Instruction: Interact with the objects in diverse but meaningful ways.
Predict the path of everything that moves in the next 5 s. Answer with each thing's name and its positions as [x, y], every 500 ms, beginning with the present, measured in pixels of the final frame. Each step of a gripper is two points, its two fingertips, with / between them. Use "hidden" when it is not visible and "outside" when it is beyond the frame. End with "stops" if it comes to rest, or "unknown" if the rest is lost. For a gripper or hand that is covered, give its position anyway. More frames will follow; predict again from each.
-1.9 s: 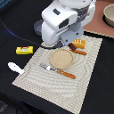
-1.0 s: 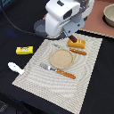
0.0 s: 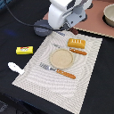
brown toy sausage: [70, 28] [69, 28] [63, 27] [59, 18] [56, 9] [52, 5] [50, 7] [47, 11] [46, 16] [45, 22] [43, 27]
gripper: [68, 26]/[71, 24] [67, 26]/[69, 24] [61, 25]/[64, 24] [58, 16]/[60, 14] [54, 7]/[56, 5] [51, 4]/[53, 3] [49, 6]/[50, 5] [46, 10]/[48, 9] [44, 15]/[46, 14] [44, 21]/[45, 19] [42, 23]/[44, 21]

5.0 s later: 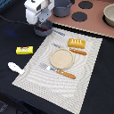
brown toy sausage: [43, 28] [41, 29] [42, 29] [42, 29] [42, 29] [42, 29] [42, 29] [42, 29] [41, 30] [43, 27] [50, 21]
gray frying pan: [45, 29] [45, 29] [45, 29] [45, 29] [45, 29] [45, 29] [45, 29] [45, 29] [44, 30] [47, 27] [52, 22]
gripper: [41, 23]/[44, 21] [39, 25]/[46, 18] [37, 24]/[47, 17] [34, 30]/[43, 22] [32, 33]/[40, 26] [32, 34]/[40, 27] [32, 36]/[40, 29] [33, 37]/[39, 31] [36, 35]/[37, 34] [38, 32]/[38, 32] [41, 26]/[42, 26]

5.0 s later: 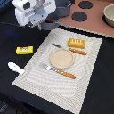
brown toy sausage: [49, 20] [56, 21] [62, 22] [71, 20] [80, 19] [86, 16] [91, 11] [92, 7] [90, 9] [88, 10] [87, 8]
gray frying pan: [52, 22] [59, 22] [65, 23] [74, 21] [82, 19] [88, 17] [92, 11] [94, 7] [93, 10] [93, 11] [91, 9]
gripper: [41, 26]/[41, 26] [47, 27]/[48, 26] [54, 28]/[54, 28] [61, 27]/[61, 27] [71, 25]/[71, 25] [79, 24]/[80, 23] [84, 17]/[84, 16] [85, 11]/[85, 11] [83, 14]/[84, 14] [82, 13]/[83, 13] [80, 9]/[81, 9]

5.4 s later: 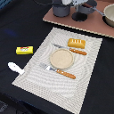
brown toy sausage: [87, 6] [86, 7] [85, 9] [84, 10] [83, 12] [83, 13] [83, 13] [81, 13] stops
gray frying pan: [89, 7] [88, 8] [87, 10] [85, 12] [83, 14] stops
gripper: [79, 8]/[79, 8] [79, 9]/[79, 9] [77, 11]/[77, 11] [75, 13]/[76, 13] [74, 15]/[74, 14] [71, 15]/[78, 14] [73, 8]/[85, 4] [75, 0]/outside [75, 6]/[89, 0] [73, 14]/[86, 8] [71, 24]/[80, 15]

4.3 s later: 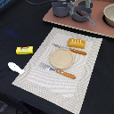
golden toy bread loaf: [76, 43] [76, 43] [76, 43] [76, 43] [76, 43] [76, 43] [76, 43] [77, 43] [80, 36] [83, 27] [86, 17]
gripper: [74, 10]/[88, 4] [71, 21]/[83, 14] [73, 29]/[80, 19] [79, 35]/[85, 24] [79, 39]/[84, 29] [76, 43]/[80, 33] [76, 46]/[80, 36] [77, 46]/[80, 39] [79, 44]/[81, 37] [85, 28]/[87, 21] [87, 17]/[89, 11]

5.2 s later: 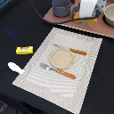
golden toy bread loaf: [86, 18] [78, 33] [70, 47] [66, 52] [63, 56] [62, 57] [63, 58] stops
gripper: [86, 19]/[89, 13] [78, 33]/[82, 26] [69, 49]/[74, 42] [66, 53]/[71, 46] [66, 56]/[71, 49] [63, 59]/[68, 52] [63, 60]/[70, 50] [64, 51]/[72, 40] [57, 40]/[65, 29] [50, 36]/[59, 26] [46, 36]/[54, 27]

